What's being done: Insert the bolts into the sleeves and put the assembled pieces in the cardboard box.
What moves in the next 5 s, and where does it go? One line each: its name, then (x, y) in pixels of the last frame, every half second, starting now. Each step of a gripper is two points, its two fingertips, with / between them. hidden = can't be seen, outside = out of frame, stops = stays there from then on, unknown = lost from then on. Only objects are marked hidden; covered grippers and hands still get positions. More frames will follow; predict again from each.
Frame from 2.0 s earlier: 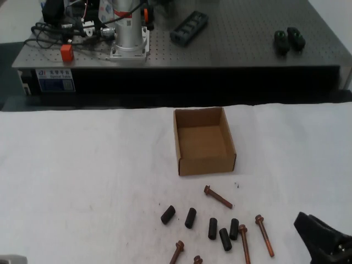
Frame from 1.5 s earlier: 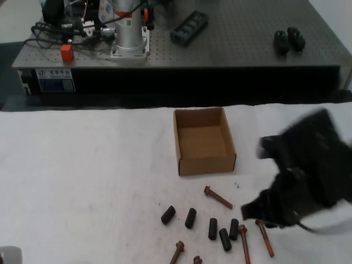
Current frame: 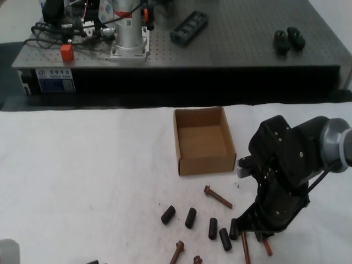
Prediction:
copper-colored bolt: (263, 235) (273, 206) (306, 185) (307, 187) (307, 187) (284, 129) (242, 16) (227, 57) (226, 67) stops
black sleeve: (168, 215) (168, 215) (168, 215) (168, 215) (168, 215) (187, 169) (217, 130) (218, 131) (219, 133) (221, 132) (222, 121)
left gripper: outside (128, 238)/(144, 241) (156, 185)/(172, 196) (157, 211)/(171, 224) (164, 217)/(172, 223) (185, 169)/(192, 175) (219, 124)/(226, 133) (221, 124)/(228, 133) (222, 126)/(228, 134) (224, 125)/(231, 133) (226, 113)/(233, 121)
right gripper: (259, 239)/(267, 237) (269, 210)/(278, 208) (301, 186)/(310, 181) (302, 188)/(310, 183) (302, 188)/(310, 183) (277, 128)/(285, 124) (237, 11)/(242, 9) (220, 52)/(225, 46) (218, 62)/(224, 57) (218, 66)/(224, 61) (218, 66)/(224, 61)

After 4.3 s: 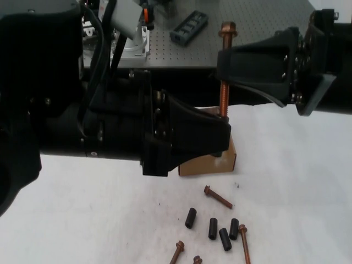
copper-colored bolt: (225, 71) (226, 70) (225, 68) (213, 111) (192, 84) (210, 115) (222, 134) (223, 140) (223, 143) stops
copper-colored bolt: (245, 246) (245, 246) (245, 246) (245, 246) (245, 246) (245, 246) (245, 246) (245, 246) (245, 246) (246, 246) (258, 233)
black sleeve: (220, 136) (222, 126) (222, 113) (215, 100) (192, 77) (210, 110) (222, 130) (222, 137) (222, 141) stops
left gripper: (223, 129)/(229, 137) (226, 118)/(233, 127) (225, 105)/(232, 112) (218, 94)/(225, 100) (188, 75)/(197, 79) (206, 110)/(214, 113) (217, 131)/(226, 133) (196, 83)/(217, 85) (168, 78)/(194, 80) (142, 118)/(164, 120) (149, 143)/(171, 147)
right gripper: (218, 66)/(223, 61) (218, 66)/(224, 61) (218, 65)/(223, 60) (222, 53)/(225, 45) (298, 84)/(303, 76) (304, 125)/(308, 117) (308, 150)/(311, 142) (276, 195)/(288, 193) (249, 234)/(265, 233) (240, 249)/(252, 246) (252, 232)/(261, 229)

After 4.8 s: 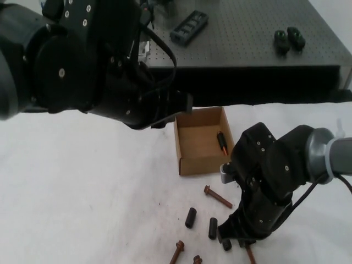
copper-colored bolt: (247, 246) (273, 213) (287, 189) (284, 179) (282, 169) (268, 100) (258, 54) (257, 60) (252, 69) (230, 93) (211, 127)
black sleeve: (190, 218) (190, 218) (192, 217) (198, 216) (203, 214) (231, 159) (253, 116) (251, 110) (247, 103) (229, 99) (211, 121)
left gripper: (139, 123)/(161, 125) (164, 173)/(186, 180) (183, 205)/(203, 215) (191, 211)/(205, 218) (199, 217)/(207, 222) (229, 159)/(237, 165) (254, 112)/(261, 120) (253, 107)/(259, 115) (248, 100)/(255, 107) (227, 98)/(235, 103) (207, 123)/(215, 125)
right gripper: (243, 245)/(251, 243) (267, 211)/(276, 209) (281, 185)/(290, 182) (279, 171)/(288, 168) (277, 157)/(285, 153) (261, 84)/(269, 80) (251, 33)/(258, 28) (250, 39)/(257, 34) (247, 49)/(254, 42) (267, 83)/(271, 71) (324, 131)/(327, 123)

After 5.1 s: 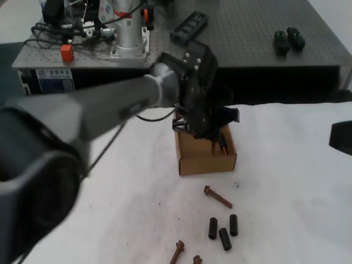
copper-colored bolt: (213, 136) (216, 148) (211, 152) (208, 155) (208, 155) (208, 155) (208, 155) hidden hidden hidden hidden
copper-colored bolt: (218, 197) (218, 197) (218, 197) (218, 197) (219, 198) (251, 191) (310, 179) (332, 185) (315, 165) (281, 95) (263, 65)
black sleeve: (213, 131) (215, 145) (209, 151) (206, 154) (206, 154) (206, 154) (206, 154) hidden hidden hidden hidden
black sleeve: (213, 228) (213, 228) (213, 228) (213, 228) (213, 228) (213, 228) (213, 228) (211, 228) (215, 210) (238, 162) (252, 136)
left gripper: (209, 134)/(217, 136) (206, 142)/(222, 146) (183, 100)/(203, 103) (140, 98)/(165, 99) (96, 138)/(126, 137) (131, 167)/(157, 170) (190, 210)/(209, 218) (203, 230)/(216, 237) (210, 214)/(219, 219) (237, 165)/(245, 172) (253, 138)/(261, 145)
right gripper: (330, 139)/(333, 130) (334, 148)/(337, 140) (268, 185)/(277, 180) (221, 206)/(233, 200) (213, 203)/(223, 196) (246, 190)/(254, 186) (303, 176)/(312, 172) (325, 182)/(333, 177) (308, 159)/(316, 155) (274, 86)/(281, 81) (256, 53)/(263, 49)

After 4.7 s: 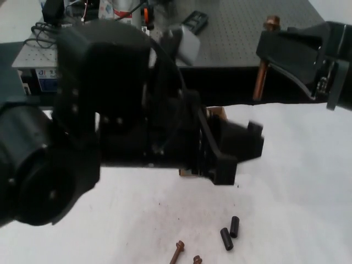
copper-colored bolt: (265, 58) (262, 70) (260, 82) (254, 93) (225, 86) (215, 105) (211, 132) (215, 143) stops
black sleeve: (252, 139) (252, 134) (251, 129) (248, 124) (225, 86) (216, 100) (212, 128) (214, 141) stops
black sleeve: (234, 227) (234, 227) (234, 227) (234, 227) (234, 227) (234, 227) (234, 227) (234, 227) (236, 227) (243, 220) (251, 203)
black sleeve: (227, 239) (227, 239) (227, 239) (227, 239) (227, 239) (227, 239) (227, 239) (227, 239) (220, 242) (210, 248) (210, 249)
left gripper: (254, 141)/(261, 148) (253, 136)/(261, 143) (253, 131)/(261, 137) (250, 126)/(258, 132) (222, 88)/(231, 93) (212, 101)/(221, 104) (207, 129)/(217, 131) (193, 93)/(209, 95) (161, 117)/(179, 120) (141, 193)/(159, 197) (155, 263)/(172, 263)
right gripper: (258, 47)/(265, 42) (255, 58)/(262, 53) (252, 69)/(259, 64) (246, 81)/(251, 74) (300, 70)/(305, 62) (309, 116)/(318, 114) (303, 176)/(318, 183) (249, 212)/(265, 215) (231, 229)/(243, 228) (239, 229)/(248, 228) (248, 213)/(257, 212)

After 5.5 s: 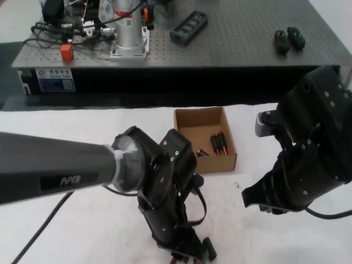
copper-colored bolt: (175, 257) (175, 258) (161, 240) (147, 223) (151, 259) (152, 259) (158, 248) (189, 188) (220, 127) (227, 112) (225, 109)
black sleeve: (266, 199) (273, 185) (281, 186) (290, 187) (301, 191) (303, 194) (298, 194) (272, 195) (247, 196) (227, 173) (237, 157)
left gripper: (173, 255)/(185, 262) (172, 256)/(181, 261) (158, 234)/(167, 238) (143, 212)/(153, 216) (146, 255)/(157, 261) (146, 255)/(162, 262) (154, 248)/(164, 251) (186, 180)/(195, 184) (218, 113)/(225, 118) (225, 95)/(233, 100) (223, 92)/(230, 97)
right gripper: (262, 210)/(273, 210) (268, 196)/(278, 194) (276, 196)/(286, 191) (285, 195)/(294, 189) (293, 199)/(303, 193) (295, 203)/(305, 196) (290, 203)/(300, 196) (266, 203)/(274, 196) (242, 202)/(247, 195) (222, 180)/(227, 173) (230, 164)/(235, 156)

